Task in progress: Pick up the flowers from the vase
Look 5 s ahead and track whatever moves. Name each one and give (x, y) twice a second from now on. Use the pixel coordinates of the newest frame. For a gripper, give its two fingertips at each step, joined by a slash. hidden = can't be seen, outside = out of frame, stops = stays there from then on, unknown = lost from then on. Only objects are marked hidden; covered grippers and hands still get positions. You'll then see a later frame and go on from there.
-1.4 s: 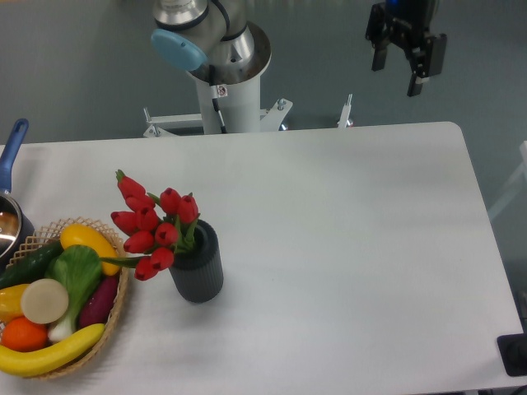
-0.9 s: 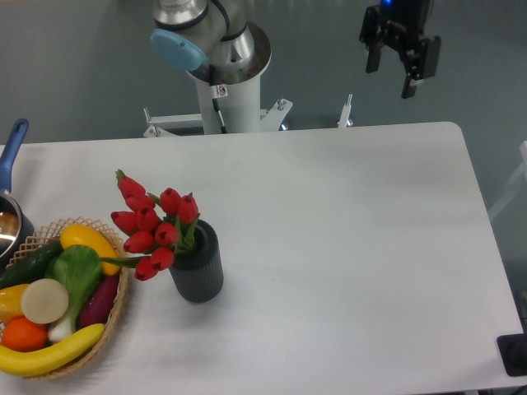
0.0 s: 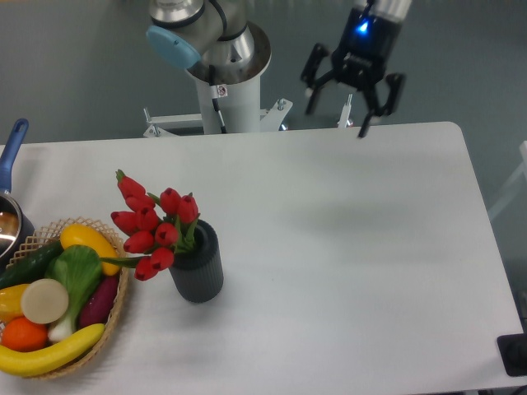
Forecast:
red tulip bouquet: (156, 229) (156, 229) (156, 229) (156, 229) (156, 229) (156, 229) (155, 229) (157, 227) (152, 214) (134, 181) (144, 158)
gripper: (359, 135)/(310, 114) (296, 187)/(252, 160) (249, 228)/(212, 195) (228, 239)/(196, 204) (195, 248)/(168, 210) (182, 251)/(160, 218) (178, 248)/(164, 228) (182, 245)/(172, 231) (175, 235)/(161, 220) (158, 207)/(142, 191) (146, 179)/(127, 161)

